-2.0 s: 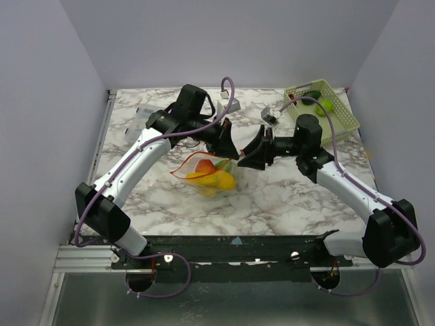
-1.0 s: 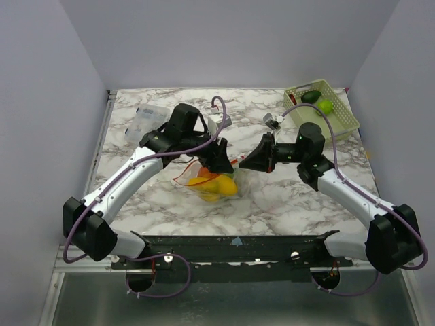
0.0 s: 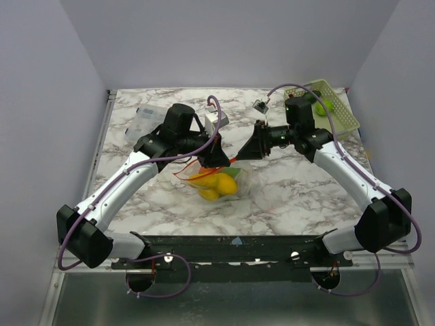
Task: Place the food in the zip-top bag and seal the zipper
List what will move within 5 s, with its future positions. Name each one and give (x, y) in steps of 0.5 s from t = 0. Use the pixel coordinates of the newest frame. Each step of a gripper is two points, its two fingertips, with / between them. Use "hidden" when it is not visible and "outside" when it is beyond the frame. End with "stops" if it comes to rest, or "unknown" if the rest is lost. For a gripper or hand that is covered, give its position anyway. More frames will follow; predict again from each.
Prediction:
robot's left gripper: (231, 163)/(231, 164) (231, 164)/(231, 164) (232, 165)/(232, 166) (232, 169)/(232, 169) (233, 167)/(233, 167) (233, 167)/(233, 167) (233, 167)/(233, 167) (236, 157)/(240, 164) (241, 152)/(244, 156) (242, 156)/(243, 157) (241, 158)/(241, 158)
robot's right gripper: (236, 157)/(238, 154) (239, 154)/(239, 153) (239, 155)/(239, 155) (233, 161)/(233, 161) (234, 160)/(237, 156) (243, 165)/(245, 162) (241, 164)/(241, 163) (244, 159)/(244, 159) stops

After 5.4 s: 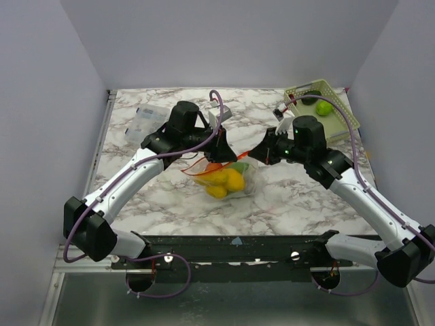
clear zip-top bag of food with red zipper: (222, 176) (225, 178) (220, 186) (219, 188) (220, 191) (222, 188) (236, 180) (269, 172) (321, 178) (305, 182) (295, 184)
robot's left gripper: (236, 157)/(237, 158) (224, 164)/(225, 164) (220, 171)/(220, 172) (223, 170)/(223, 171) (224, 171)/(225, 172) (222, 173)/(223, 174) (214, 173)/(215, 174) (202, 159)/(213, 166) (199, 154)/(214, 165) (197, 153)/(214, 162) (187, 147)/(208, 155)
robot's right gripper: (251, 152)/(251, 152) (270, 144)/(270, 144) (248, 148)/(255, 145) (231, 167)/(232, 150) (227, 175)/(225, 168) (233, 169)/(233, 169) (252, 158)/(252, 158) (282, 149)/(282, 149) (329, 147)/(329, 147) (282, 174)/(282, 174) (266, 177)/(285, 177)

